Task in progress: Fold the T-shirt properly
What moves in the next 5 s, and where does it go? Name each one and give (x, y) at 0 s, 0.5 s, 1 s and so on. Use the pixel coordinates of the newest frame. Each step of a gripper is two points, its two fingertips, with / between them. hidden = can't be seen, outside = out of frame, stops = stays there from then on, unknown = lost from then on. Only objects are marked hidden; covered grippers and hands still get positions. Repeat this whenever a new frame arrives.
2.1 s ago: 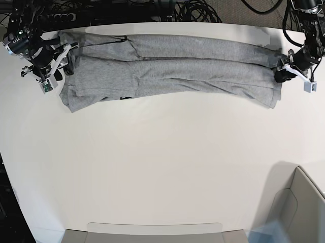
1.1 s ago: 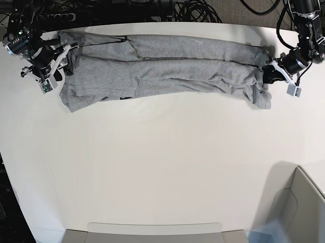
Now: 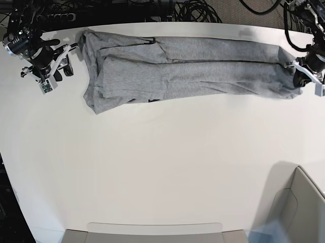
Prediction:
grey T-shirt: (184, 69) (185, 69) (186, 69) (186, 69) (186, 69) (186, 69) (191, 68) stops
robot's left gripper: (294, 83)/(293, 82) (291, 78)/(290, 78) (300, 75)/(296, 76) (298, 78)/(295, 79) (306, 79)/(300, 81) (297, 76)/(291, 77) (305, 76)/(299, 78) (309, 78)/(303, 79) (307, 70)/(301, 70) (293, 69)/(288, 69) (299, 72)/(297, 72)

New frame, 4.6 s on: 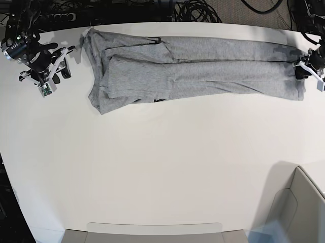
grey T-shirt: (191, 68) (192, 69) (193, 69) (194, 69) (189, 69) (184, 69) (182, 69) stops
robot's left gripper: (292, 69)/(289, 69) (301, 71)/(300, 71) (314, 81)/(312, 81) (283, 81)/(281, 81) (246, 76)/(243, 75) (238, 72)/(236, 72) (230, 73)/(228, 72) (230, 71)/(226, 69) (225, 73)/(221, 71) (225, 77)/(220, 75) (245, 67)/(241, 66)
robot's right gripper: (67, 77)/(58, 81) (67, 79)/(58, 83) (67, 79)/(58, 83) (67, 79)/(58, 83) (67, 79)/(58, 83) (67, 79)/(58, 83) (68, 80)/(59, 84) (68, 80)/(59, 84) (68, 80)/(59, 84) (68, 80)/(59, 84) (83, 81)/(73, 85)

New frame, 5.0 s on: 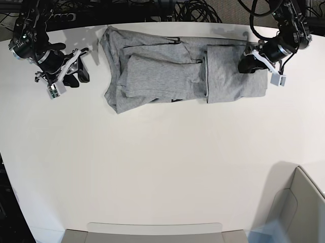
robot's right gripper: (86, 81)/(77, 85) (100, 72)/(94, 73) (115, 68)/(109, 68) (138, 69)/(133, 70) (142, 64)/(136, 66) (137, 65)/(130, 68) (140, 64)/(127, 71) (128, 75)/(115, 80) (144, 72)/(131, 76) (147, 76)/(134, 77) (141, 76)/(136, 76)

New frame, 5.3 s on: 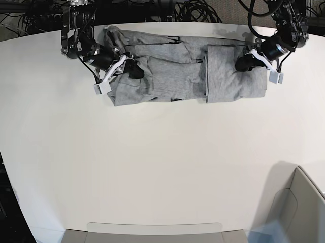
grey T-shirt: (184, 68) (161, 84) (152, 91) (143, 98) (165, 101) (174, 98) (177, 96) (180, 97) stops
robot's left gripper: (242, 65)/(239, 64) (244, 76)/(240, 74) (251, 81)/(246, 79) (272, 80)/(267, 79) (288, 72)/(283, 72) (293, 72)/(289, 72) (290, 67)/(286, 67) (291, 68)/(287, 68) (277, 78)/(275, 78) (210, 80)/(210, 80) (188, 57)/(188, 57)
robot's right gripper: (138, 76)/(132, 76) (106, 93)/(105, 93) (79, 107)/(77, 107) (119, 119)/(117, 120) (160, 125)/(158, 126) (180, 113)/(179, 115) (198, 92)/(188, 103) (221, 83)/(211, 95) (159, 125)/(159, 125) (120, 119)/(120, 119) (122, 115)/(122, 115)

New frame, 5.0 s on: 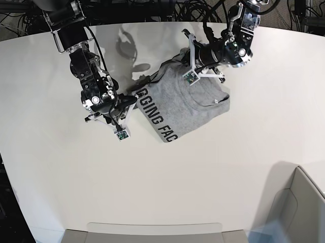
grey T-shirt: (181, 96) (211, 106) (217, 106) (224, 106) (231, 105) (248, 106) (265, 106) (273, 103) stops
robot's left gripper: (188, 57)/(188, 57) (252, 92)/(251, 92) (242, 114)/(242, 113) (208, 77)/(208, 77) (269, 86)/(269, 86) (211, 111)/(210, 111) (246, 99)/(246, 99) (256, 94)/(256, 94) (275, 99)/(275, 99) (292, 30)/(291, 30) outside
robot's right gripper: (122, 115)/(122, 115) (143, 95)/(143, 95) (104, 121)/(104, 121) (99, 117)/(99, 117) (101, 115)/(100, 115) (101, 109)/(101, 109) (98, 106)/(98, 107) (101, 107)/(101, 107) (124, 55)/(123, 55) outside outside

